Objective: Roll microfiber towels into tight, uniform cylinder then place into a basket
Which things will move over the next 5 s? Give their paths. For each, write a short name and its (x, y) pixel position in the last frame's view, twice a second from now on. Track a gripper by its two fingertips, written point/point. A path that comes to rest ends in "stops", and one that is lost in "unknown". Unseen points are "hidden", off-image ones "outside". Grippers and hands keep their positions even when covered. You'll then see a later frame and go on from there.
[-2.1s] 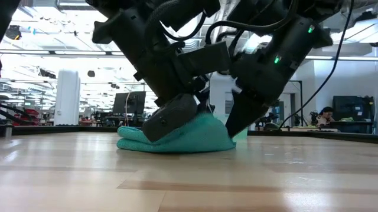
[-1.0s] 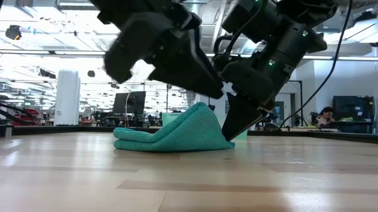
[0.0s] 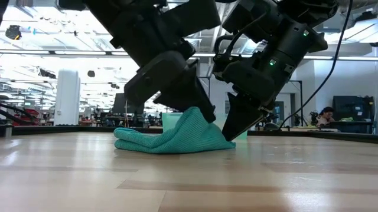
teal microfiber towel: (177, 136) (175, 139) (173, 142) (170, 142) (167, 140) (161, 138) (163, 138) (164, 138) (164, 138) (163, 139) (162, 141)
robot's left gripper: (215, 110)/(217, 117) (192, 121)/(192, 128) (182, 142)/(182, 150) (177, 144)/(175, 152) (165, 148)/(162, 157) (153, 146)/(144, 157) (156, 145)/(143, 155) (155, 144)/(144, 155) (155, 144)/(144, 155) (155, 144)/(144, 155) (156, 141)/(145, 152)
robot's right gripper: (225, 147)/(225, 147) (225, 147)/(225, 147) (225, 147)/(225, 147) (222, 146)/(225, 146) (239, 123)/(241, 124) (240, 97)/(233, 95) (227, 122)/(217, 113) (211, 120)/(202, 111) (210, 123)/(198, 112) (207, 142)/(196, 130) (207, 151)/(199, 141)

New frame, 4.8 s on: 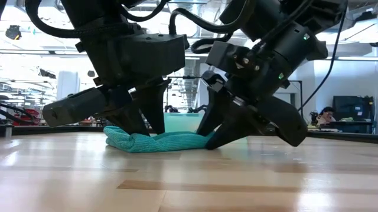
teal microfiber towel: (161, 141) (162, 140) (165, 139) (167, 138) (169, 138) (170, 140) (172, 140) (164, 140) (156, 140) (150, 140) (149, 140)
robot's left gripper: (154, 144)/(143, 155) (156, 135)/(146, 147) (150, 83)/(140, 94) (146, 109)/(141, 121) (151, 129)/(146, 140) (137, 144)/(133, 154) (130, 151)/(130, 152) (116, 131)/(116, 131) (110, 128)/(110, 127) (109, 146)/(110, 146) (107, 150)/(108, 150)
robot's right gripper: (207, 149)/(198, 137) (206, 151)/(201, 144) (206, 151)/(205, 149) (203, 149)/(204, 149) (203, 149)/(203, 149) (203, 149)/(203, 150) (208, 151)/(208, 152) (214, 136)/(214, 136) (200, 135)/(200, 135) (194, 144)/(194, 144) (195, 145)/(197, 152)

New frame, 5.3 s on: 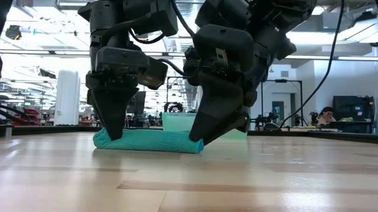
teal microfiber towel: (148, 141) (137, 135) (137, 135) (133, 136) (132, 135) (132, 135) (131, 135) (128, 135) (126, 134) stops
robot's left gripper: (107, 150)/(107, 150) (98, 150)/(98, 150) (98, 150)/(98, 150) (98, 150)/(98, 150) (98, 150)/(98, 150) (97, 150)/(97, 150) (95, 150)/(95, 150) (95, 150)/(95, 151) (96, 133)/(95, 134) (112, 93)/(109, 93) (123, 121)/(122, 123)
robot's right gripper: (201, 146)/(205, 153) (199, 91)/(201, 97) (167, 112)/(168, 115) (166, 132)/(169, 133) (159, 121)/(164, 123) (165, 128)/(171, 129) (169, 131)/(174, 132) (164, 151)/(170, 150) (169, 152)/(175, 151) stops

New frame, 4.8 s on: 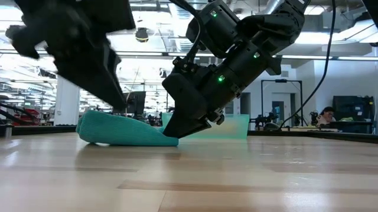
robot's left gripper: (128, 106)/(126, 106) (112, 128)/(111, 129) (94, 148)/(95, 149) (84, 153)/(87, 153) (82, 154)/(83, 155) stops
robot's right gripper: (169, 151)/(175, 151) (169, 151)/(175, 151) (169, 151)/(175, 151) (168, 147)/(176, 148) (178, 139)/(185, 142) (187, 108)/(188, 109) (192, 119)/(179, 109) (173, 130)/(160, 111) (166, 145)/(158, 128) (165, 145)/(159, 128) (183, 132)/(174, 112)

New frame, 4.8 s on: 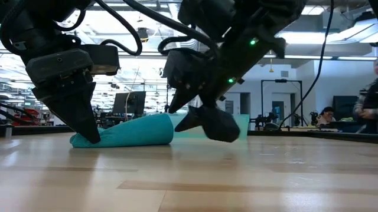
teal microfiber towel: (123, 133) (123, 133) (123, 134) (121, 137) (121, 137) (119, 134) (115, 133) (111, 132) (112, 133) stops
robot's left gripper: (81, 154)/(81, 156) (81, 154)/(81, 156) (81, 154)/(81, 156) (83, 153)/(82, 155) (86, 152)/(85, 154) (90, 117)/(86, 121) (81, 104)/(73, 110) (83, 116)/(74, 123) (92, 120)/(79, 131) (82, 138)/(72, 148) (66, 148)/(65, 149)
robot's right gripper: (176, 133)/(169, 114) (182, 133)/(172, 113) (163, 132)/(156, 116) (164, 150)/(160, 139) (165, 154)/(164, 153) (163, 155)/(163, 154) (157, 152)/(157, 152) (156, 151)/(157, 151) (156, 151)/(157, 151) (156, 151)/(157, 151) (159, 149)/(160, 152)

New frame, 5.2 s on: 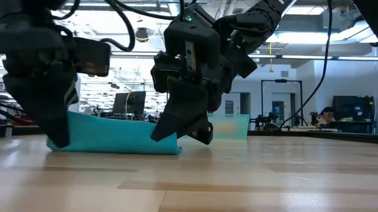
teal microfiber towel: (112, 135) (116, 133) (116, 132) (116, 133) (116, 133) (117, 135) (122, 139) (123, 140) (123, 139) (123, 139) (126, 137)
robot's left gripper: (52, 153)/(51, 153) (18, 133)/(17, 131) (40, 131)/(38, 131) (61, 74)/(61, 74) (91, 120)/(91, 120) (100, 119)/(100, 119) (92, 136)/(92, 136) (82, 148)/(82, 148) (80, 150)/(80, 150) stops
robot's right gripper: (164, 146)/(165, 149) (174, 141)/(175, 143) (175, 148)/(176, 151) (172, 147)/(174, 151) (172, 147)/(173, 150) (172, 147)/(173, 149) (171, 147)/(173, 150) (171, 146)/(173, 152) (171, 143)/(173, 149) (170, 139)/(173, 149) (176, 124)/(183, 146)

